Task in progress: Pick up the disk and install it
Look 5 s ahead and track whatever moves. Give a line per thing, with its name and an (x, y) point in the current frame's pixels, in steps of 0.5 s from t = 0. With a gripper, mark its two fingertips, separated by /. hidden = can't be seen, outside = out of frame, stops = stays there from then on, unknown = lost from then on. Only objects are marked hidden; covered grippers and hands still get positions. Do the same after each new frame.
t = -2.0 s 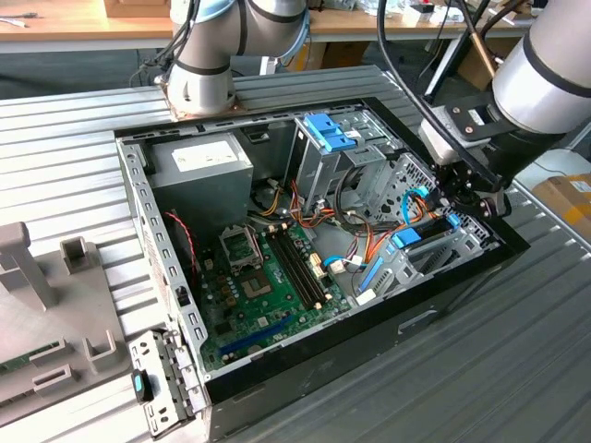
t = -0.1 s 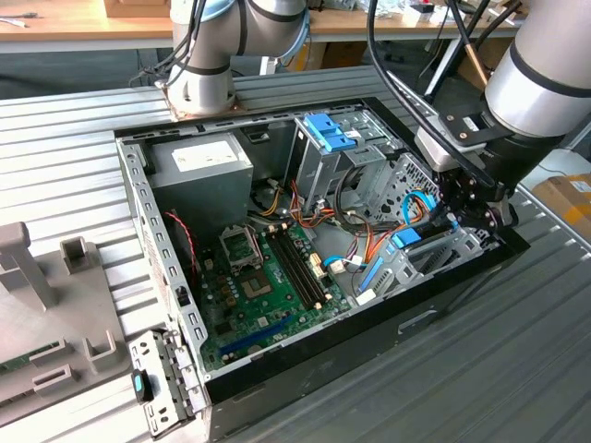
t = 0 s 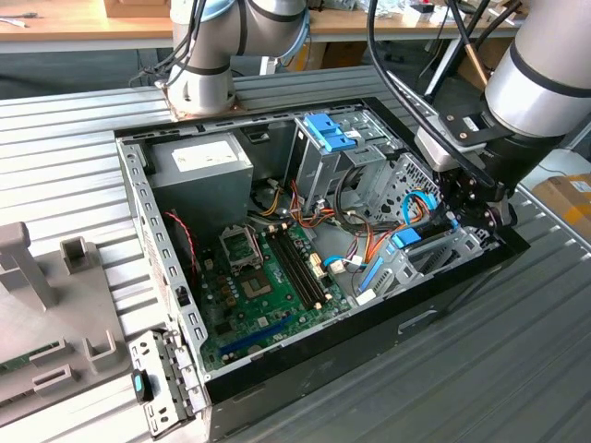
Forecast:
gripper: (443, 216)/(445, 219) (444, 217)/(444, 217) (451, 208)/(451, 209) (458, 197)/(458, 197) (451, 194)/(451, 194) (448, 198)/(449, 198) (441, 190)/(451, 208) (430, 181)/(440, 198) (431, 184)/(441, 201) (431, 184)/(441, 201) (435, 191)/(437, 194)

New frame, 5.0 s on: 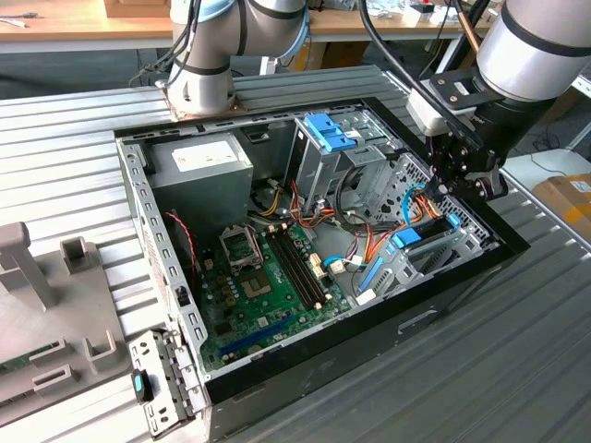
gripper: (435, 191)/(437, 194) (436, 193)/(436, 193) (436, 193)/(437, 193) (434, 189)/(439, 199) (432, 192)/(437, 202) (432, 193)/(437, 201) (434, 195)/(436, 199) (433, 196)/(435, 200) (431, 195)/(433, 199) (439, 204)/(441, 208) (440, 208)/(442, 211)

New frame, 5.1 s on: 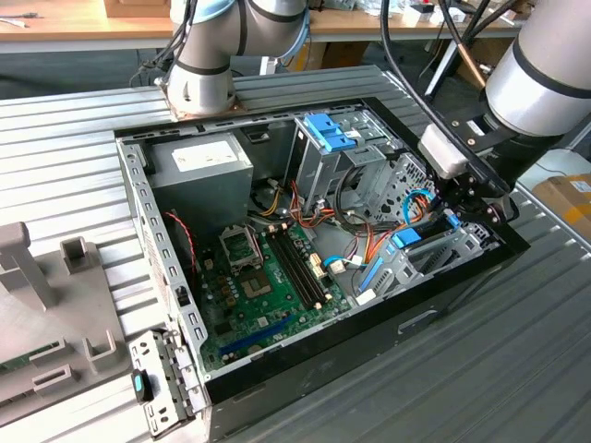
gripper: (438, 209)/(441, 213) (435, 211)/(438, 215) (437, 211)/(439, 214) (438, 213)/(441, 217) (435, 215)/(437, 218) (432, 215)/(434, 219) (430, 219)/(433, 222) stops

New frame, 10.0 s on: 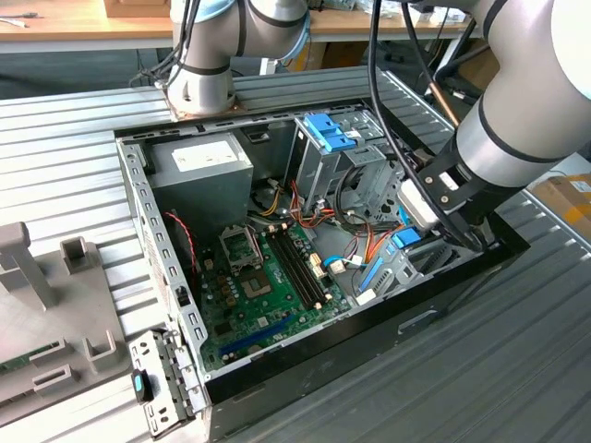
gripper: (421, 217)/(430, 228) (425, 211)/(434, 222) (428, 208)/(437, 219) (425, 211)/(433, 222) (416, 214)/(424, 225) (414, 213)/(422, 224) (413, 212)/(421, 223) (415, 207)/(423, 219) stops

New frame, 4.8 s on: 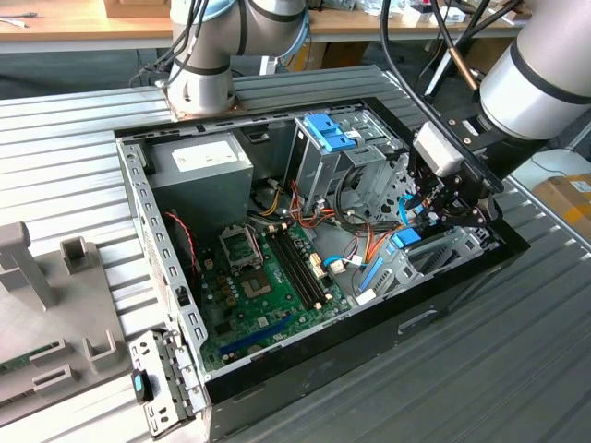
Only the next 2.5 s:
gripper: (416, 206)/(424, 217) (416, 205)/(424, 216) (419, 198)/(427, 209) (430, 192)/(438, 203) stops

